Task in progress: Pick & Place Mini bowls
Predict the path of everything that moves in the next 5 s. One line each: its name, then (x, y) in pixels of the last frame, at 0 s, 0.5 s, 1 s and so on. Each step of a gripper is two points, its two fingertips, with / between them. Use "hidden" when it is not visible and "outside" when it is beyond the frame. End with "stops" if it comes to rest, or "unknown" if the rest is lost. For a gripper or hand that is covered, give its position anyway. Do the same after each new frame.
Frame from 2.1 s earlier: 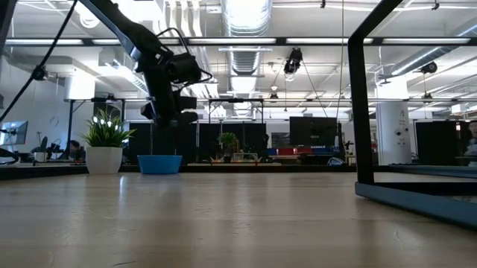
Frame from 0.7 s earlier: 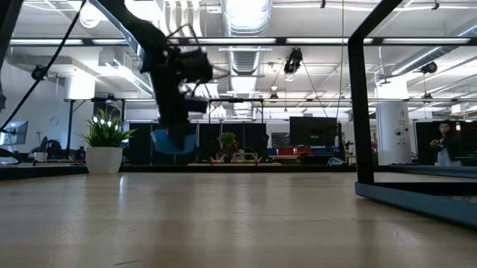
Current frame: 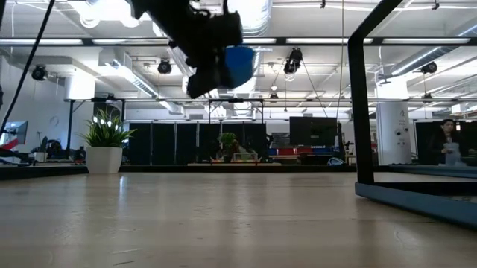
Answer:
small blue bowl: (235, 67) (252, 48) (258, 42) (264, 35) (266, 35) (266, 35) (267, 36) (267, 39) (275, 45) (313, 49) (388, 13)
robot's left gripper: (229, 81)/(229, 81) (245, 63)/(245, 63) (250, 56)/(250, 56) (252, 54)/(252, 54) (251, 49)/(251, 49) (253, 47)/(253, 49) (255, 44)/(252, 50) (255, 42)/(250, 51) (252, 31)/(249, 40) (243, 17)/(242, 26) (223, 6)/(224, 10)
robot's right gripper: outside outside (296, 0)/(303, 1) (284, 10)/(291, 10) (283, 21)/(287, 22) (285, 22)/(286, 22) (285, 22)/(285, 22) (285, 29)/(285, 29) (288, 33)/(288, 33) (316, 43)/(316, 43) (371, 30)/(371, 30)

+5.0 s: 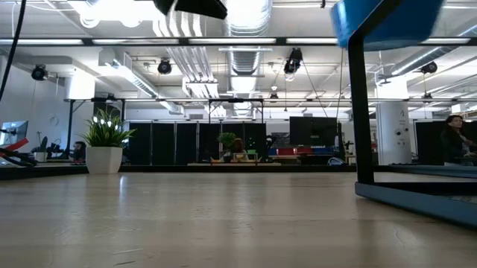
small blue bowl: (388, 13) (451, 18) hidden hidden hidden hidden hidden hidden hidden hidden hidden
robot's left gripper: (223, 6)/(224, 10) outside outside outside outside outside outside outside outside stops
robot's right gripper: (371, 30)/(371, 30) (452, 10)/(452, 11) outside outside outside outside outside outside outside outside outside

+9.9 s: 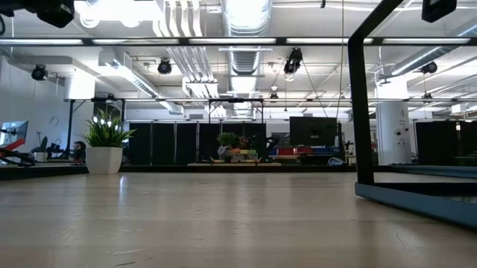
robot's left gripper: outside outside (97, 21)/(97, 21) (100, 38)/(100, 38) (101, 41)/(101, 41) (101, 46)/(101, 46) stops
robot's right gripper: outside outside outside outside (458, 3)/(458, 3) (428, 30)/(428, 31) stops

